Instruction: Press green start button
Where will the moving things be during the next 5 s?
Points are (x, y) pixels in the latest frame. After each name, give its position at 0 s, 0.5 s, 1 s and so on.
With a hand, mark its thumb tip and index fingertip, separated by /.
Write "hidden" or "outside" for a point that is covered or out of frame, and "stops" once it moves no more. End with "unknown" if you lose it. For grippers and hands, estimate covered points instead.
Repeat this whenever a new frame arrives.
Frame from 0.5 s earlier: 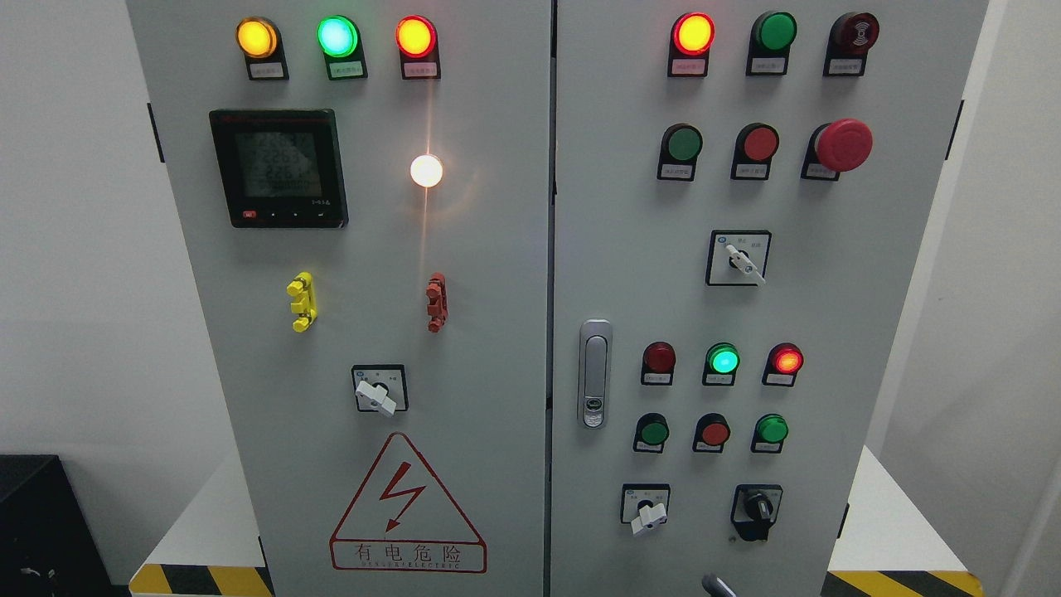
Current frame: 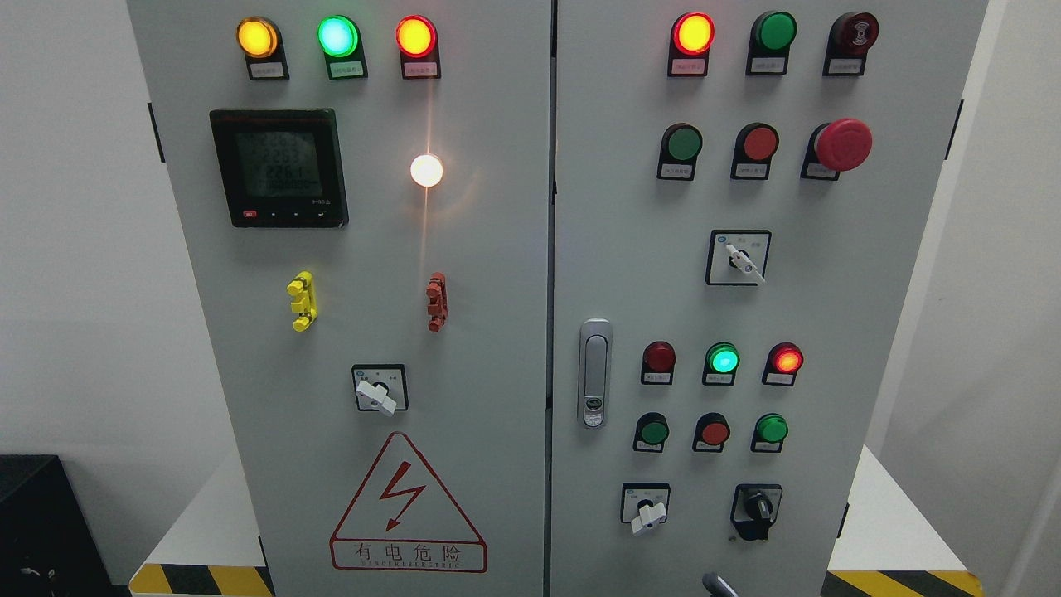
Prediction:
five-fingered robot hand: (705, 595)/(706, 579) (705, 595)/(714, 552) (705, 595)/(721, 526) (708, 591)/(710, 497) (714, 590)/(701, 475) (679, 583)/(691, 462) (622, 570)/(678, 452) (613, 557)/(665, 444) (607, 545)/(655, 435) (605, 536)/(652, 431) (603, 534)/(652, 430)

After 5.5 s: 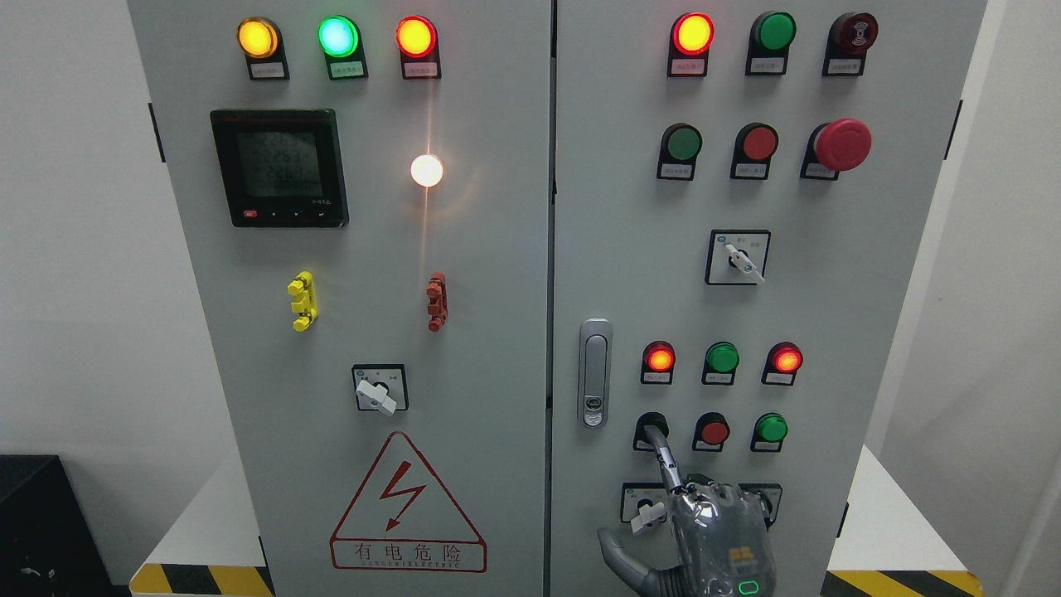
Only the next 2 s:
five-fingered robot hand: (603, 532)/(650, 429) (608, 544)/(655, 438) (632, 562)/(681, 456) (655, 581)/(707, 474) (682, 592)/(718, 492)

